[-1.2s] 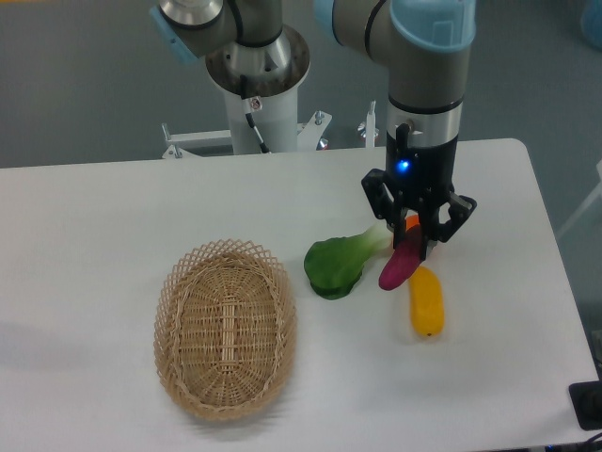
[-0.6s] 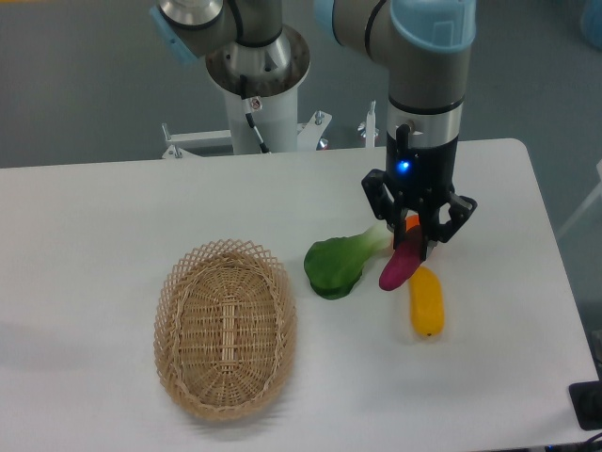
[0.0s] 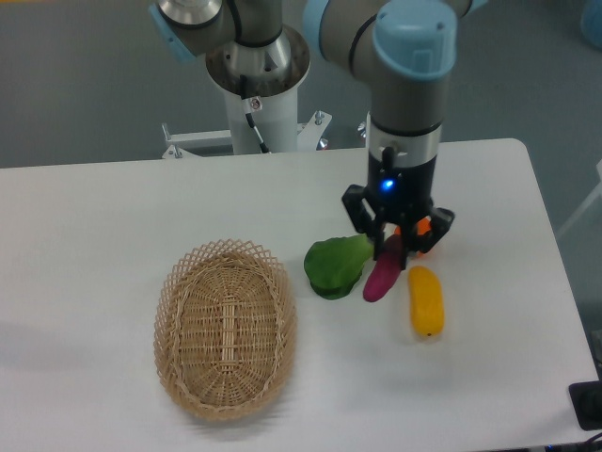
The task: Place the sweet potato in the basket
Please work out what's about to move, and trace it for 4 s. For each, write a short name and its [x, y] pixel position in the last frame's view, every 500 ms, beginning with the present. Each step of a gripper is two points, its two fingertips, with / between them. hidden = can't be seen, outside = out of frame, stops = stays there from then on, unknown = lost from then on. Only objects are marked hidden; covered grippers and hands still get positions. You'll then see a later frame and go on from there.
purple sweet potato: [384, 268] [322, 293] [260, 317] [225, 332] [224, 334] stops
gripper: [403, 263]/[383, 257] [321, 291]/[303, 285] [257, 314]/[241, 309] [234, 323]/[220, 318] [242, 328]/[206, 314] [255, 329]/[208, 313] [352, 300]/[299, 285] [420, 243]/[369, 219] [441, 219]/[392, 191]

